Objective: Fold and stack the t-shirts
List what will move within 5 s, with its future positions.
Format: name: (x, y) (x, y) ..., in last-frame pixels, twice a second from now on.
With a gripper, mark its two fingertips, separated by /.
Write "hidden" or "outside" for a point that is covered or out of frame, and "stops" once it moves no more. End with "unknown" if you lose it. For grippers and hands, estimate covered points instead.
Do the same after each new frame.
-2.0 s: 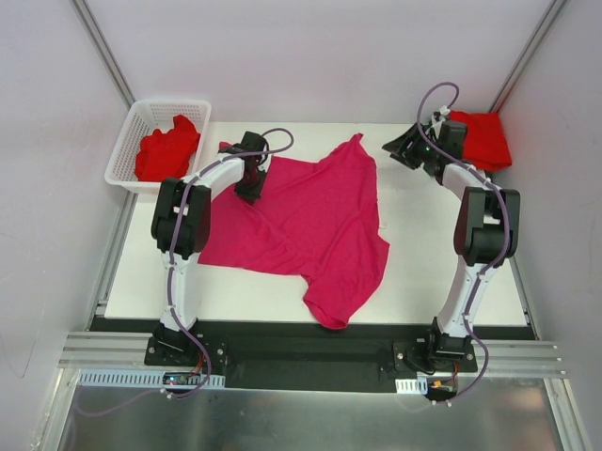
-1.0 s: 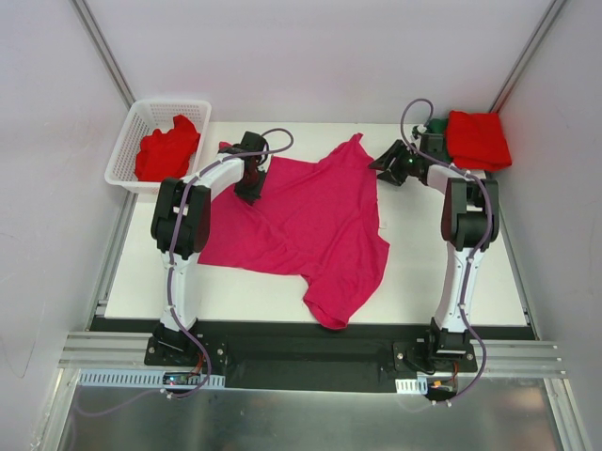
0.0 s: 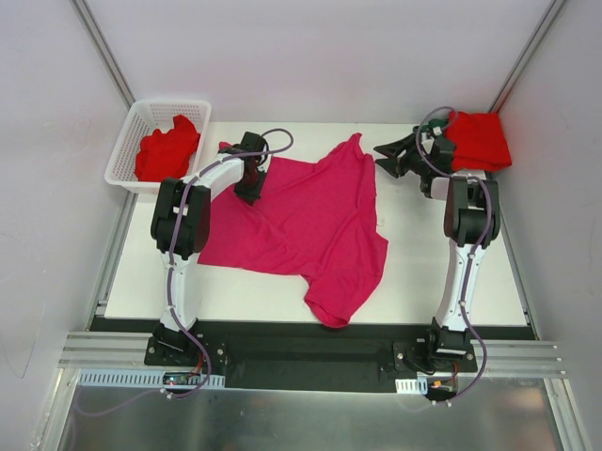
robot's right gripper: (375, 148)/(377, 159) (391, 143)/(391, 154) (385, 167)/(391, 178) (370, 178)/(378, 189) (365, 178)/(371, 189) (363, 173)/(366, 186) (388, 160)/(387, 173) (396, 157)/(397, 170) (377, 185)/(385, 197) (374, 190)/(383, 203) (370, 185)/(377, 199)

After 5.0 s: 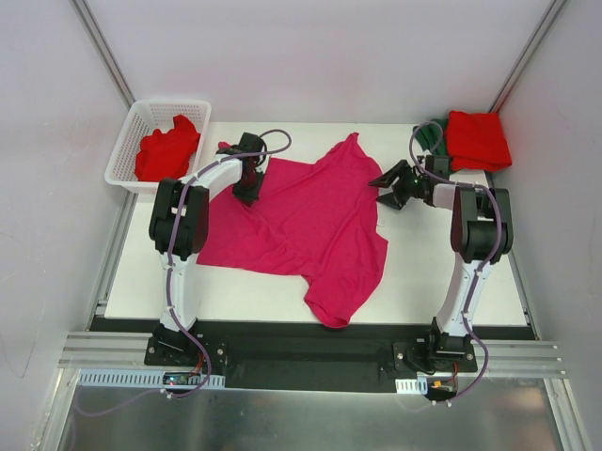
pink t-shirt: (303, 224) (302, 223) (301, 223) (303, 222) (303, 222) (303, 222) (303, 222) (303, 222) (303, 222) (307, 223) (316, 224)
robot's right gripper: (369, 184)/(376, 198) (367, 165)/(369, 179) (375, 163)/(374, 178) (395, 153)/(397, 167) (389, 182)/(402, 194) (387, 244)/(403, 257) (383, 247)/(398, 261) (379, 239)/(390, 249) (385, 249)/(385, 249) (402, 244)/(402, 244) (421, 245)/(421, 245)

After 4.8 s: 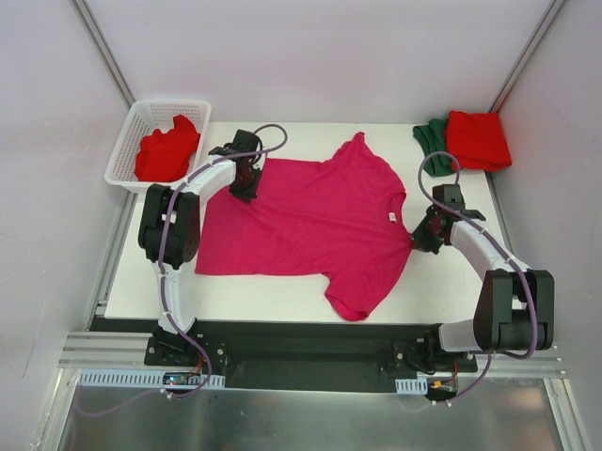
pink t-shirt: (311, 224) (326, 226) stops
robot's left gripper: (249, 201)/(250, 202) (248, 203)/(249, 203) (247, 195)/(247, 195) (257, 235)/(258, 235) (241, 257)/(242, 257) (235, 268)/(239, 267) (236, 264)/(239, 263) (236, 263)/(240, 262) (236, 263)/(240, 262) (235, 262)/(239, 261) (208, 266)/(229, 259)
robot's right gripper: (413, 246)/(413, 246) (433, 247)/(433, 247) (433, 235)/(449, 250) (410, 258)/(430, 270) (407, 285)/(427, 297) (396, 303)/(417, 311) (389, 310)/(408, 315) (389, 314)/(406, 318) (389, 318)/(400, 321) (392, 320)/(392, 320) (390, 319)/(390, 319)

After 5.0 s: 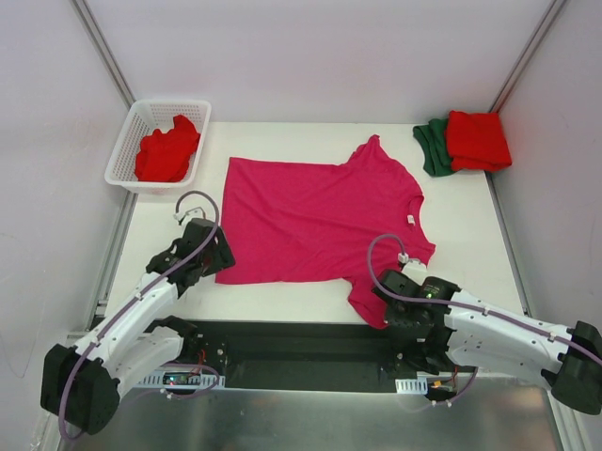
pink t-shirt: (329, 226) (329, 226) (329, 226) (329, 226) (329, 226) (329, 223) (328, 219) (327, 215) (327, 210) (327, 206) (326, 203)
robot's left gripper: (208, 265)/(230, 258) (213, 290)/(230, 281) (214, 288)/(227, 281) (215, 282)/(224, 276) (219, 279)/(220, 279) (219, 274)/(220, 273) (214, 265)/(214, 265) (213, 263)/(213, 262) (212, 251)/(213, 250) (210, 237)/(211, 237) (210, 225)/(211, 225)
robot's right gripper: (390, 320)/(390, 320) (388, 319)/(388, 319) (388, 319)/(388, 319) (388, 320)/(388, 320) (390, 318)/(390, 318) (399, 298)/(399, 298) (415, 282)/(415, 282) (428, 265)/(428, 265) (429, 244)/(429, 244) (431, 229)/(431, 229) (431, 211)/(431, 211)

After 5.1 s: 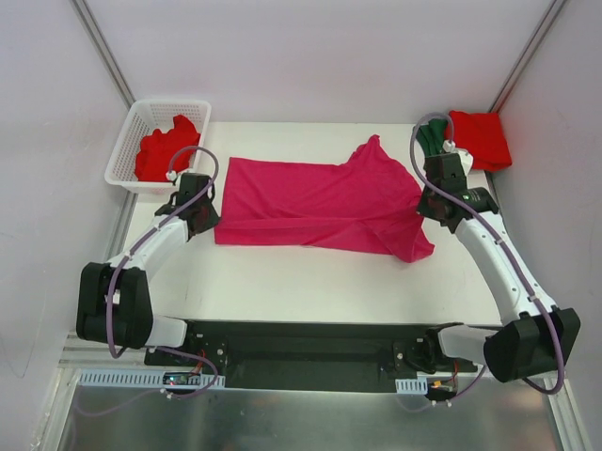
robot's left gripper: (211, 222)/(211, 221) (216, 216)/(217, 215) (221, 205)/(221, 205) (222, 204)/(223, 204) (224, 201)/(225, 200) (224, 198)/(225, 197) (223, 196)/(224, 195) (223, 196)/(224, 195) (209, 199)/(237, 190) (207, 189)/(236, 180) (208, 194)/(237, 184)
robot's right gripper: (429, 209)/(429, 209) (424, 201)/(424, 201) (428, 200)/(428, 200) (425, 196)/(425, 196) (419, 193)/(419, 193) (412, 184)/(412, 184) (406, 184)/(406, 184) (404, 179)/(404, 179) (393, 176)/(412, 180) (385, 185)/(401, 188) (374, 201)/(385, 203)

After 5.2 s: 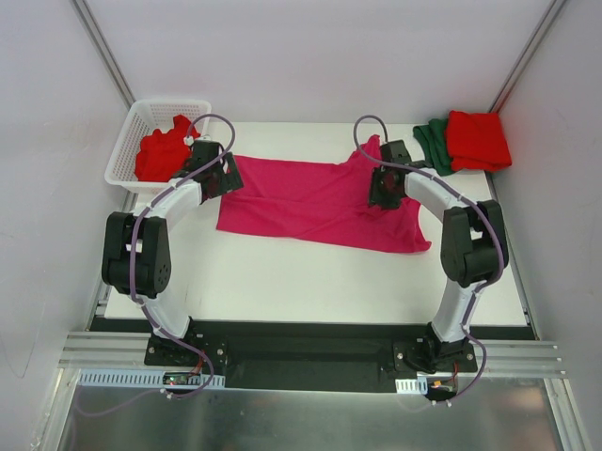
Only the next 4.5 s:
robot's right gripper: (370, 206)/(381, 208) (368, 209)/(378, 211) (371, 210)/(372, 210) (369, 201)/(369, 201) (362, 193)/(362, 193) (358, 190)/(362, 191) (363, 171)/(377, 172) (375, 193)/(375, 193) (372, 204)/(372, 204) (365, 195)/(365, 195)

